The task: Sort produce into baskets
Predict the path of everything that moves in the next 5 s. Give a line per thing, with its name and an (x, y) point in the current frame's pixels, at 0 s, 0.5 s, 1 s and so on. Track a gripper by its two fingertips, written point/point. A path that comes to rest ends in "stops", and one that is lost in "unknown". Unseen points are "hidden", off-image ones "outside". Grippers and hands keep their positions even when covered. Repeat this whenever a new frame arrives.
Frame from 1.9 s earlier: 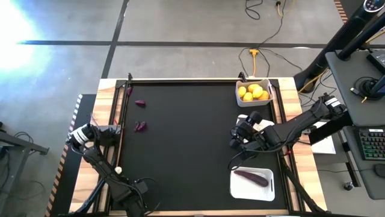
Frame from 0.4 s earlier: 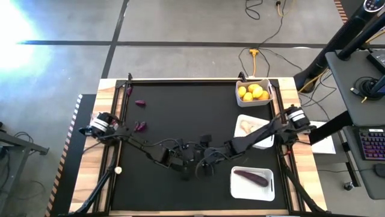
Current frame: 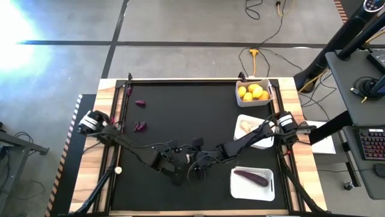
white garlic bulb: hidden hidden (223, 134) hidden hidden hidden hidden hidden hidden (256, 129) hidden
white garlic bulb: (119, 170) hidden hidden hidden hidden hidden hidden hidden hidden (199, 137) (202, 137)
left gripper: (189, 160)/(187, 167) (165, 156)/(163, 168) (135, 184)/(124, 190) (134, 175)/(122, 182) (126, 167)/(116, 175) (123, 167)/(115, 173) (122, 168)/(116, 172) (139, 161)/(135, 167) (178, 144)/(178, 150) (199, 134)/(201, 140) (201, 135)/(204, 140)
right gripper: (186, 155)/(189, 162) (185, 155)/(187, 161) (224, 131)/(222, 137) (250, 127)/(247, 133) (249, 125)/(245, 132) (244, 121)/(240, 133) (243, 121)/(239, 133) (237, 121)/(233, 134) (223, 128)/(220, 141) (215, 134)/(213, 147) (211, 131)/(210, 144)

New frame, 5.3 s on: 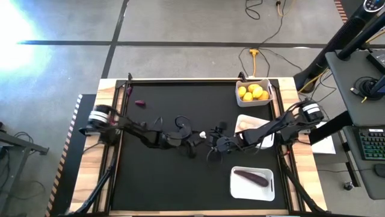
left gripper: (202, 133)/(205, 138) (195, 136)/(196, 146) (184, 138)/(183, 150) (170, 140)/(167, 152) (159, 137)/(154, 148) (150, 125)/(146, 136) (145, 122)/(141, 132) (145, 127)/(138, 130) (145, 129)/(138, 130) (144, 131)/(138, 131) (173, 125)/(168, 128)
right gripper: (208, 132)/(206, 144) (201, 133)/(200, 141) (211, 133)/(210, 139) (233, 131)/(231, 137) (243, 127)/(241, 135) (236, 121)/(233, 133) (232, 120)/(229, 133) (231, 121)/(228, 134) stops

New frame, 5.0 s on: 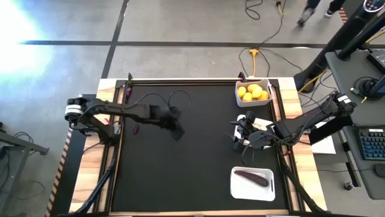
small purple eggplant: hidden hidden (188, 143) (186, 143) (183, 146) hidden hidden hidden (247, 181) stops
left gripper: (173, 125)/(168, 128) (191, 139)/(188, 144) (189, 139)/(188, 146) (167, 151)/(167, 161) (153, 157)/(150, 171) (155, 167)/(153, 180) (157, 177)/(155, 190) (162, 181)/(160, 195) (163, 166)/(161, 179) (154, 141)/(150, 153) (145, 123)/(139, 131)
right gripper: (230, 123)/(227, 135) (214, 130)/(214, 145) (191, 138)/(192, 150) (187, 140)/(189, 146) (185, 143)/(186, 149) (213, 159)/(212, 164) (242, 175)/(238, 180) (249, 176)/(242, 183) (228, 160)/(223, 171) (198, 150)/(194, 160) (179, 147)/(174, 154)

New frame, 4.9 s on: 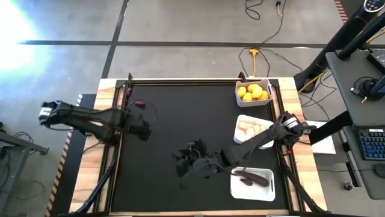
left gripper: (143, 124)/(137, 133) (151, 119)/(146, 126) (159, 114)/(155, 119) (174, 121)/(171, 125) (194, 141)/(192, 145) (191, 142)/(189, 146) (187, 142)/(185, 146) (186, 142)/(184, 146) (185, 142)/(183, 146) (185, 142)/(183, 146) (174, 135)/(171, 142)
right gripper: (178, 150)/(172, 156) (183, 136)/(179, 145) (187, 122)/(187, 133) (191, 122)/(193, 134) (194, 139)/(197, 151) (190, 140)/(193, 152) (184, 140)/(188, 151) (185, 139)/(188, 151) (185, 139)/(189, 150) (185, 139)/(189, 150) (180, 135)/(183, 146)

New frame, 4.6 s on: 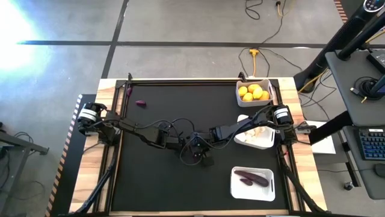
left gripper: (185, 142)/(183, 146) (172, 134)/(169, 141) (159, 125)/(154, 136) (154, 122)/(149, 135) (154, 124)/(150, 136) (158, 125)/(153, 138) (167, 131)/(163, 143) (168, 131)/(165, 142) (160, 121)/(157, 132) (152, 105)/(150, 117) (143, 98)/(144, 109)
right gripper: (185, 139)/(189, 150) (178, 134)/(181, 145) (171, 130)/(173, 141) (169, 128)/(171, 137) (170, 128)/(172, 134) (187, 132)/(188, 137) (226, 167)/(228, 171) (235, 182)/(239, 186) (228, 158)/(228, 167) (218, 136)/(216, 149) (211, 121)/(210, 133)

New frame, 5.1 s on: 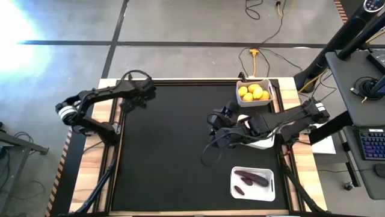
small purple eggplant: hidden hidden (141, 106) hidden hidden hidden hidden (184, 128) hidden hidden hidden
left gripper: (141, 96)/(143, 108) (140, 98)/(144, 107) (140, 102)/(143, 109) (156, 110)/(156, 116) (171, 117)/(170, 123) (182, 125)/(179, 130) (168, 119)/(165, 128) (157, 118)/(153, 129) (155, 134)/(150, 144) (157, 143)/(152, 153) (161, 146)/(156, 156)
right gripper: (209, 118)/(209, 130) (219, 108)/(219, 121) (221, 107)/(221, 119) (218, 112)/(218, 125) (214, 118)/(215, 130) (209, 126)/(211, 140) (198, 124)/(200, 137) (187, 122)/(189, 134) (182, 123)/(183, 132) stops

